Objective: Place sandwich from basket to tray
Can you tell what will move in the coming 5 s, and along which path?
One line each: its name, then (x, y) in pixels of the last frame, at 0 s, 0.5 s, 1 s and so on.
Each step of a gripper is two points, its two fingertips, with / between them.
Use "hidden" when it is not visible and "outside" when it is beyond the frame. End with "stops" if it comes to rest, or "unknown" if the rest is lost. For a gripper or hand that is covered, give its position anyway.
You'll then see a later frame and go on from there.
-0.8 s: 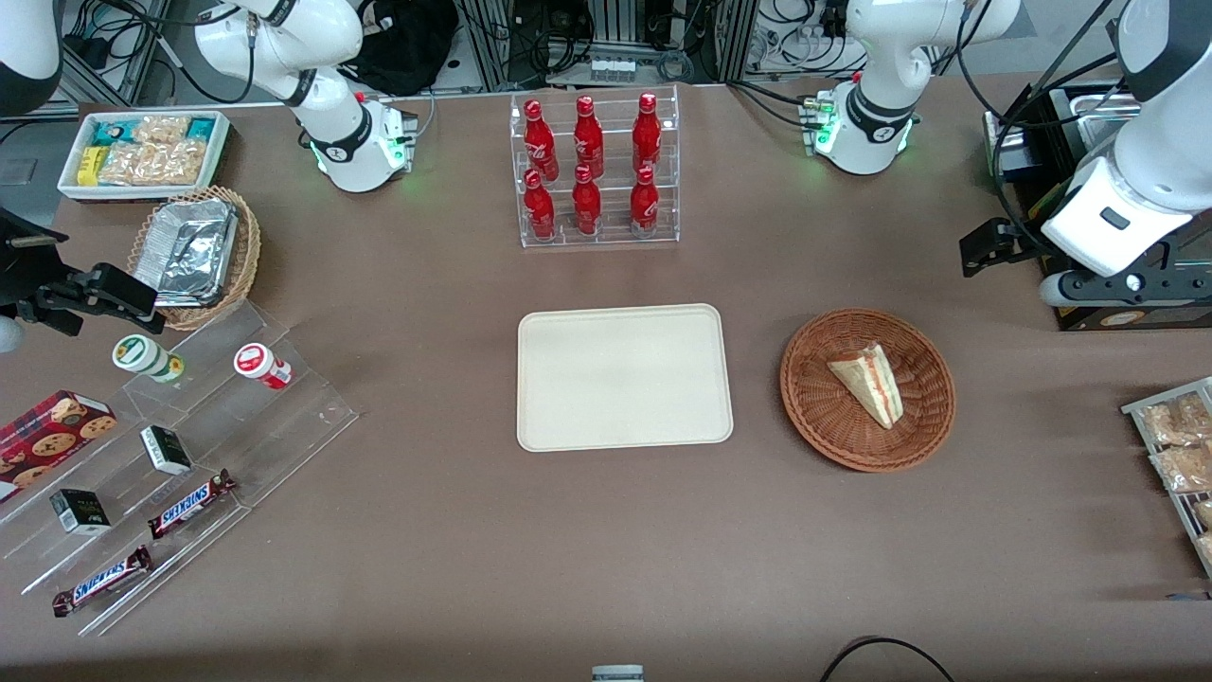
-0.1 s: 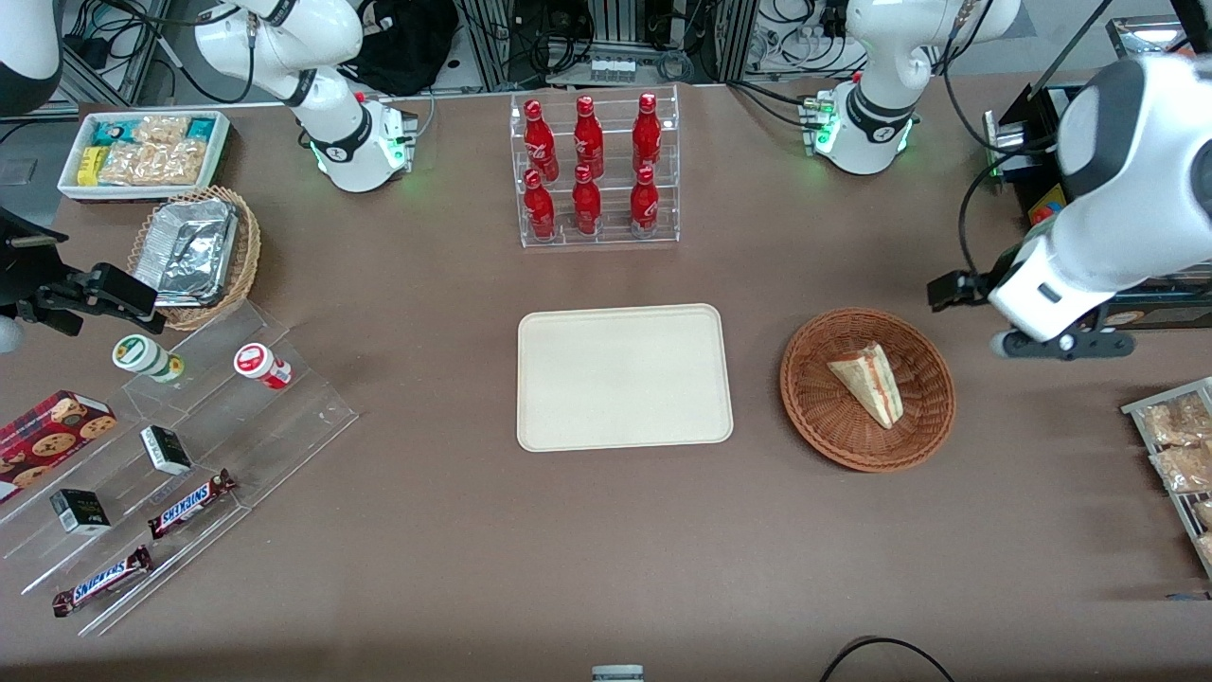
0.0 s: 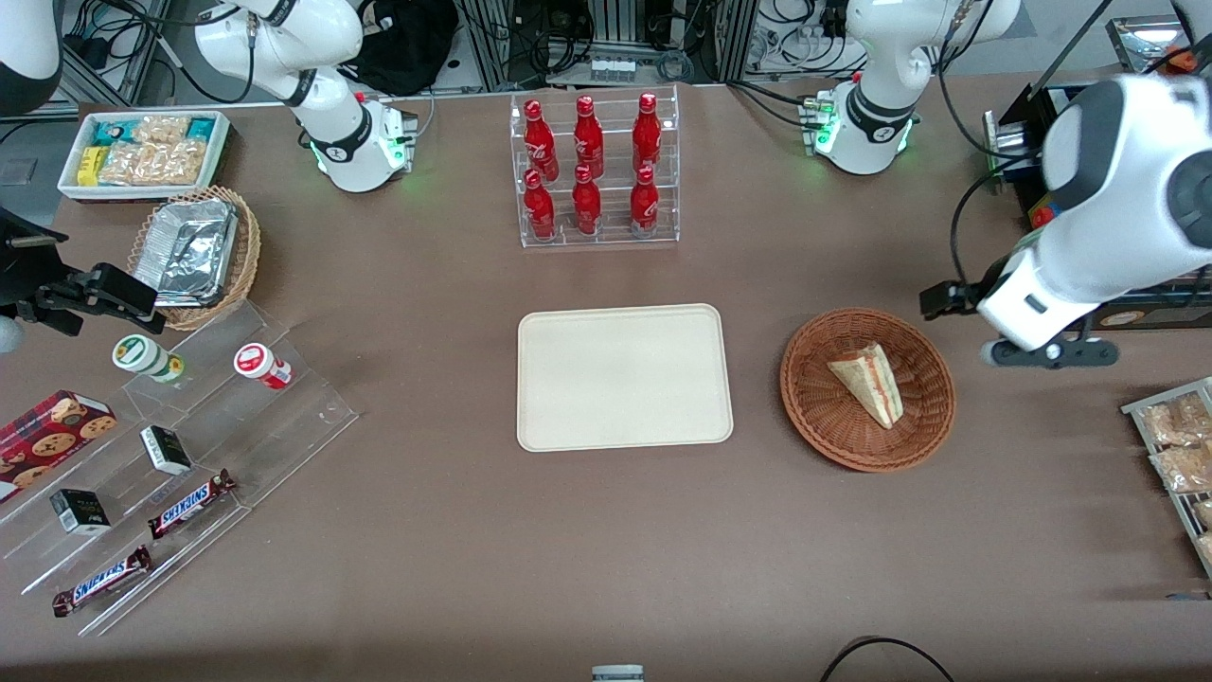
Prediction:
triangular sandwich: (869, 383) (869, 383) (869, 383) (869, 383) (869, 383) (869, 383) (874, 378) (854, 373) (770, 376) (689, 376) (641, 378)
gripper: (928, 315)/(996, 315) (894, 346)/(954, 345) (870, 358)/(920, 341) (865, 372)/(904, 341) (856, 380)/(893, 348) (856, 379)/(883, 355) (874, 361)/(884, 352) (855, 349)/(863, 345) (766, 350)/(774, 348) (684, 350)/(691, 349) (636, 358)/(643, 356)

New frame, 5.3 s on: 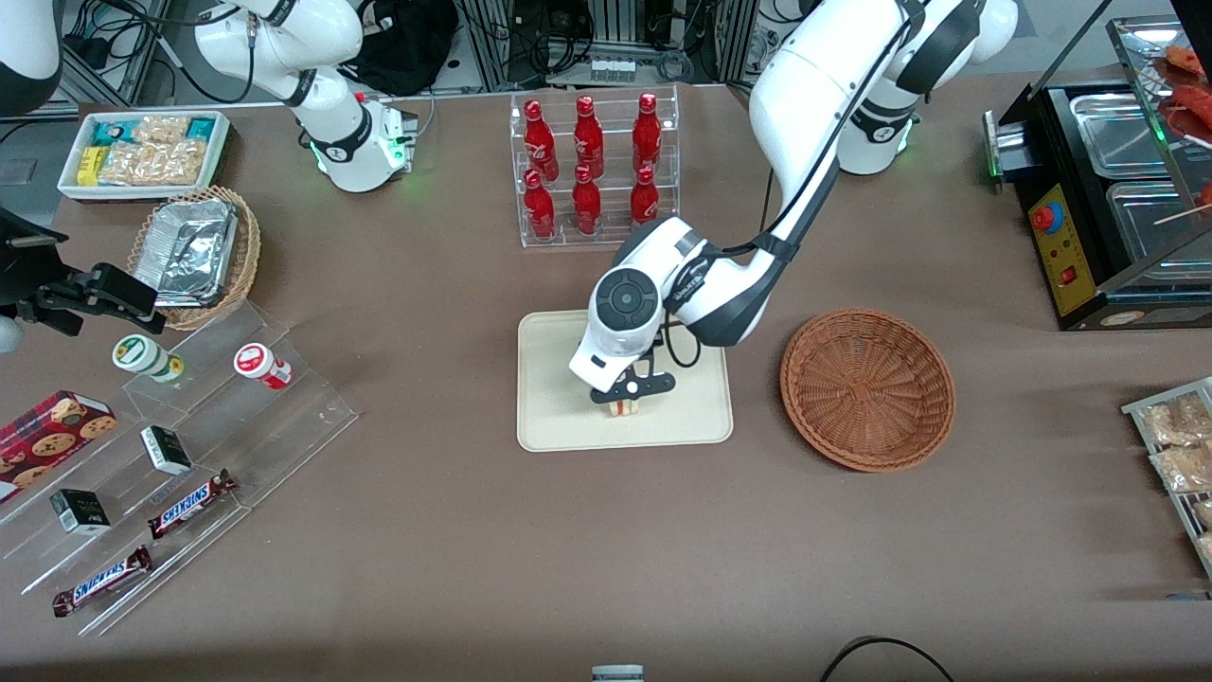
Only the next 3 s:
gripper: (618, 355)/(625, 353) (615, 353)/(622, 351) (609, 355)/(628, 351) (591, 346)/(645, 336) (656, 341)/(714, 331) (740, 357)/(799, 343) (828, 350)/(892, 340)

